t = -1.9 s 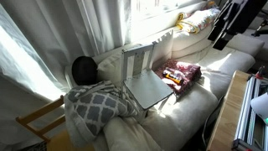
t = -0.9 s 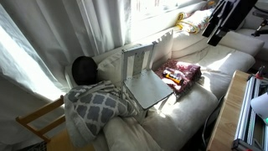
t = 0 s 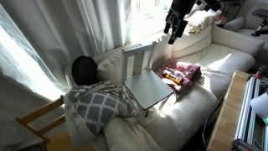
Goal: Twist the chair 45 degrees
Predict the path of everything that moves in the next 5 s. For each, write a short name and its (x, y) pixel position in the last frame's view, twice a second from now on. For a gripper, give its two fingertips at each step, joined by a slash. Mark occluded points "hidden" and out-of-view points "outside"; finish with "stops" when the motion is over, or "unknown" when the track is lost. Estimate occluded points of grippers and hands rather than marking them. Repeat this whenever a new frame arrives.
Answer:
gripper: (166, 33)/(170, 44) (162, 35)/(165, 46) (153, 36)/(157, 47) (152, 33)/(156, 44) (151, 40)/(155, 51) (147, 41)/(152, 52) (146, 43)/(152, 53) (145, 42)/(149, 53) (144, 46)/(147, 54) (145, 50)/(146, 51) (146, 47)/(147, 48)

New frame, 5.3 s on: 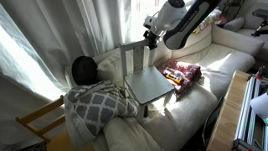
small white wooden chair: (145, 78) (144, 78) (144, 79) (144, 81) (145, 77) (147, 68) (150, 62) (149, 62) (148, 64) (148, 68) (149, 73)
gripper: (146, 46)/(147, 47) (146, 45)/(147, 46) (146, 46)/(146, 47) (145, 49)/(146, 50) (146, 44)/(146, 45) (148, 35)/(148, 37) (158, 26)/(158, 27) (162, 29)/(162, 30) (169, 28)/(168, 29) (174, 34)/(173, 35) (171, 44)/(171, 45)

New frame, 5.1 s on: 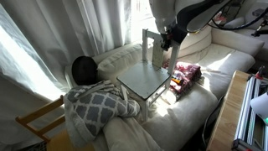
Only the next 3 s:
small white wooden chair: (149, 74) (149, 76) (149, 77) (154, 80) stops
gripper: (171, 46)/(171, 47) (170, 50)/(169, 51) (169, 52)/(169, 53) (170, 47)/(164, 54) (168, 44)/(159, 54) (167, 35)/(160, 45) (172, 20)/(168, 28)

